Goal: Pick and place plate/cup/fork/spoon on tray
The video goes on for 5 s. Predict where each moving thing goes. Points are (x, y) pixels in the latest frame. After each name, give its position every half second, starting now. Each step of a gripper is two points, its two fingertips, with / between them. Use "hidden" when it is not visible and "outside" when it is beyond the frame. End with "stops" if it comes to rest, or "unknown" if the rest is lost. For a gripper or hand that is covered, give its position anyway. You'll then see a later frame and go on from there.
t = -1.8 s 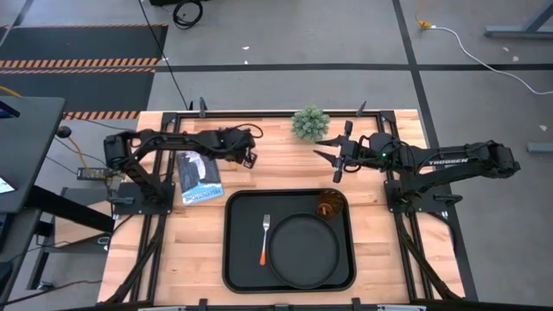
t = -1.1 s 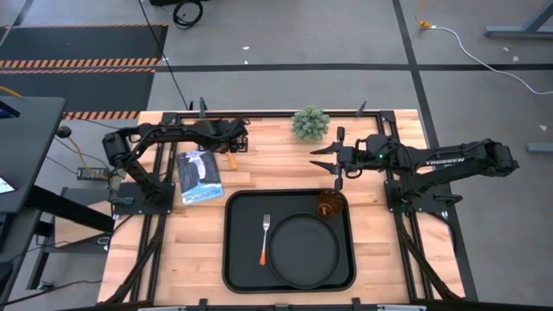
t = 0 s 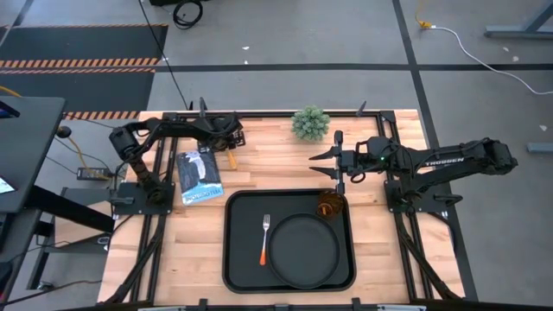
spoon with orange handle: (227, 148) (225, 148) (226, 148) (231, 145) (237, 154) (242, 175) (248, 197) (253, 218) (249, 236) stops
robot's left gripper: (224, 147)/(231, 145) (224, 150)/(226, 150) (227, 148)/(229, 148) (231, 143)/(233, 143) (238, 153)/(240, 153) (244, 171)/(246, 171) (250, 192)/(253, 193) (253, 214)/(255, 215) (250, 233)/(252, 233) (249, 235)/(253, 235) (247, 233)/(257, 234)

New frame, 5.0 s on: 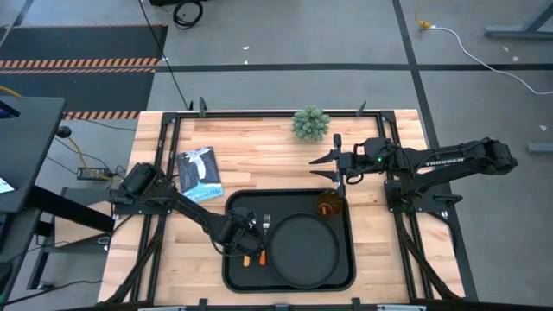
robot's left gripper: (247, 233)/(257, 234) (244, 228)/(254, 230) (251, 205)/(260, 210) (257, 173)/(263, 181) (261, 176)/(263, 183) (255, 187)/(255, 192) (255, 193)/(256, 195) (248, 195)/(248, 196) (247, 194)/(247, 194) (250, 191)/(250, 192) (246, 181)/(246, 181)
robot's right gripper: (310, 172)/(310, 164) (310, 172)/(310, 164) (310, 171)/(309, 163) (310, 166)/(310, 157) (310, 167)/(311, 159) (312, 172)/(312, 164) (306, 167)/(307, 160) (294, 160)/(296, 153) (283, 167)/(283, 159) (287, 180)/(287, 172) (296, 176)/(296, 168)

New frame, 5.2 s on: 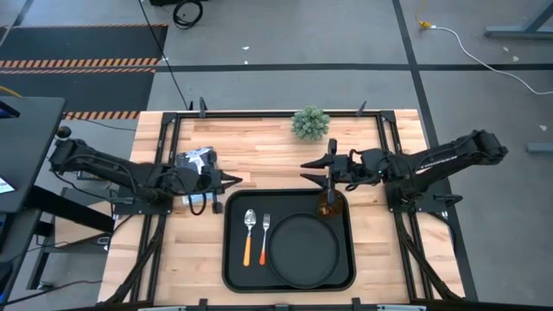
robot's left gripper: (243, 179)/(244, 180) (235, 177)/(235, 178) (227, 178)/(227, 179) (221, 178)/(221, 179) (209, 173)/(209, 174) (206, 170)/(206, 170) (206, 168)/(206, 169) (208, 180)/(208, 180) (213, 192)/(213, 192) stops
robot's right gripper: (300, 175)/(300, 167) (310, 171)/(310, 163) (323, 169)/(325, 161) (333, 168)/(334, 161) (341, 168)/(342, 161) (348, 166)/(349, 160) (355, 164)/(355, 157) (357, 160)/(358, 153) stops

